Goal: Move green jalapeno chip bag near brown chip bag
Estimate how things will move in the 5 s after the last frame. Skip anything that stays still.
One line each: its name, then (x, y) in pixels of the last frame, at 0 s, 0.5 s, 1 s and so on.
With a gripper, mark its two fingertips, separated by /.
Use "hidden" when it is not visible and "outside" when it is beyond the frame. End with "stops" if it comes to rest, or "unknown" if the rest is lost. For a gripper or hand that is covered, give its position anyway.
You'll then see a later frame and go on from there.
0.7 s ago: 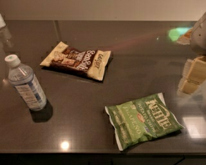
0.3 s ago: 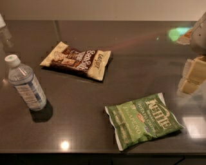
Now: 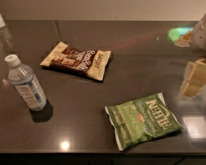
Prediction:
green jalapeno chip bag: (143, 120) (143, 120) (143, 120) (143, 120) (143, 120) (141, 119) (140, 119) (138, 115) (139, 103) (136, 87) (132, 68)
robot gripper: (175, 44)/(183, 98) (172, 57)/(188, 114) (164, 69)/(184, 125) (157, 78)/(178, 132) (155, 83)/(175, 134) (154, 90)/(172, 133) (154, 96)/(168, 132) (156, 102)/(161, 114) (155, 88)/(158, 96) (151, 69)/(154, 78) (145, 51)/(147, 60)

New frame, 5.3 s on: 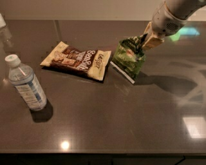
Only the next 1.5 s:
green jalapeno chip bag: (129, 57) (124, 53) (121, 52) (120, 53)
robot gripper: (141, 41)/(143, 49) (134, 36)/(136, 44) (131, 35)/(132, 44) (130, 37)/(131, 44)

